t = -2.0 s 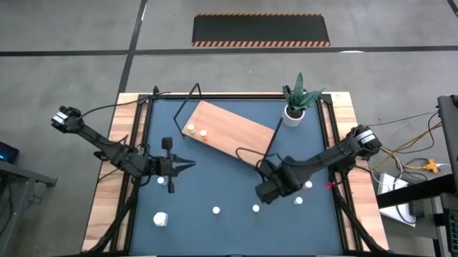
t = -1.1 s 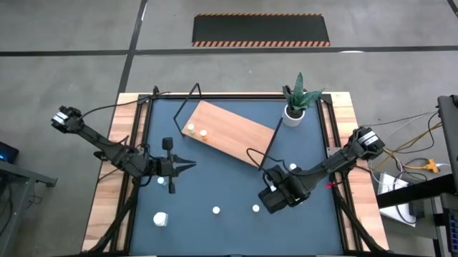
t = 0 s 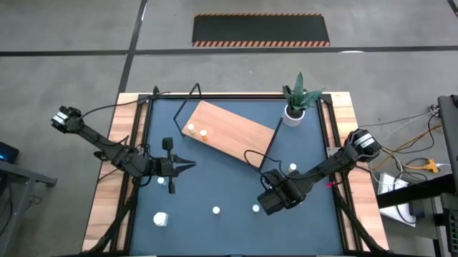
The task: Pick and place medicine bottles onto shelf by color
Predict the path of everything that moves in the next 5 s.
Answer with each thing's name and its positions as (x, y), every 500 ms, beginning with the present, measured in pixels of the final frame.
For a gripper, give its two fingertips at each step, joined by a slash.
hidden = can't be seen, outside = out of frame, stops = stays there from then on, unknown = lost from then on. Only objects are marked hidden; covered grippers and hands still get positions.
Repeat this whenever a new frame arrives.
large white medicine bottle: (272, 189) hidden (244, 186) (239, 157) (242, 148) (244, 150) (246, 152) (247, 153) stops
robot's left gripper: (196, 163)/(196, 164) (196, 163)/(196, 164) (196, 163)/(196, 164) (196, 163)/(196, 163) (195, 162)/(195, 163) (195, 162)/(195, 162) (195, 162)/(195, 162) (195, 162)/(195, 162) (195, 162)/(195, 162) (203, 164)/(203, 164) (227, 173)/(227, 173)
robot's right gripper: (272, 193)/(278, 188) (266, 200)/(270, 192) (246, 185)/(248, 176) (240, 151)/(243, 143) (246, 152)/(248, 144) (247, 154)/(248, 146) (244, 154)/(246, 146) (247, 155)/(249, 147) (245, 155)/(247, 144) (252, 161)/(253, 152) (249, 179)/(249, 177)

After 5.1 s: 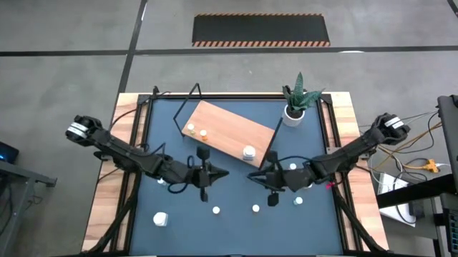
robot's left gripper: (229, 173)/(229, 173) (231, 164)/(231, 164) (243, 161)/(243, 161) (245, 156)/(245, 156) (244, 153)/(244, 153) (244, 154)/(244, 154) (243, 152)/(243, 152) (244, 153)/(244, 153) (243, 150)/(243, 150) (249, 137)/(249, 137) (250, 141)/(250, 141)
robot's right gripper: (249, 178)/(249, 177) (262, 169)/(262, 169) (270, 164)/(270, 164) stops

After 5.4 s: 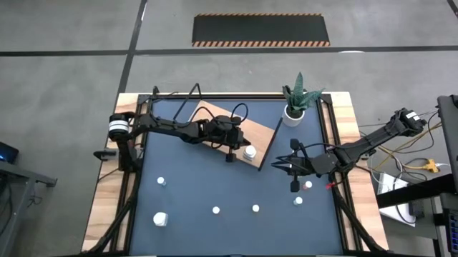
robot's left gripper: (250, 144)/(250, 144) (249, 144)/(249, 144) (249, 146)/(249, 146) (248, 145)/(248, 145) (248, 166)/(248, 166) (252, 163)/(252, 163) (252, 161)/(252, 161) (252, 161)/(252, 161) (252, 160)/(252, 160) (252, 159)/(252, 159) (253, 152)/(253, 152)

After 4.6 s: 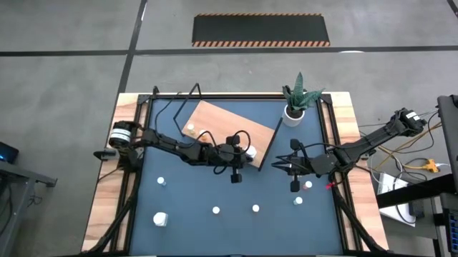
small pink bottle with white cap: (216, 211) (216, 211) (216, 211) (216, 211) (216, 211) (216, 211) (216, 211) (216, 211) (216, 211) (217, 211) (219, 201)
robot's left gripper: (252, 160)/(252, 160) (252, 147)/(252, 147) (250, 149)/(250, 149) (249, 156)/(249, 156) (222, 194)/(222, 194) (213, 209)/(213, 209) (211, 202)/(212, 210) (218, 205)/(219, 217) (218, 206)/(218, 217) (217, 209)/(218, 215) (220, 206)/(220, 212)

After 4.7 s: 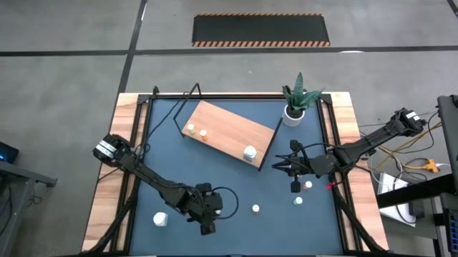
small pink bottle with white cap: (217, 211) (220, 195) (228, 148) hidden hidden hidden hidden hidden hidden hidden hidden
robot's left gripper: (218, 209)/(218, 214) (221, 193)/(222, 199) (229, 144)/(230, 149) (211, 117)/(215, 120) (211, 119)/(214, 122) (211, 121)/(214, 123) (210, 121)/(213, 124) (209, 121)/(213, 124) (209, 121)/(215, 125) (208, 116)/(215, 121) (225, 142)/(229, 149)

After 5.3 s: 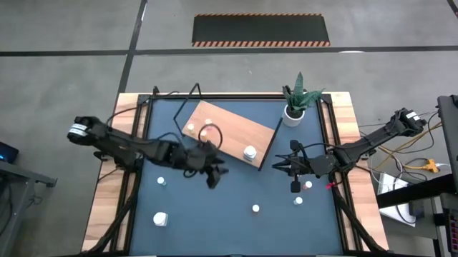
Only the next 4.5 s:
robot's left gripper: (225, 163)/(228, 170) (224, 181)/(228, 189) (165, 179)/(172, 186) (156, 176)/(164, 181) (157, 177)/(164, 181) (163, 180)/(167, 183) (200, 194)/(203, 197) (224, 169)/(225, 174) (219, 141)/(221, 144) (216, 138)/(218, 142)

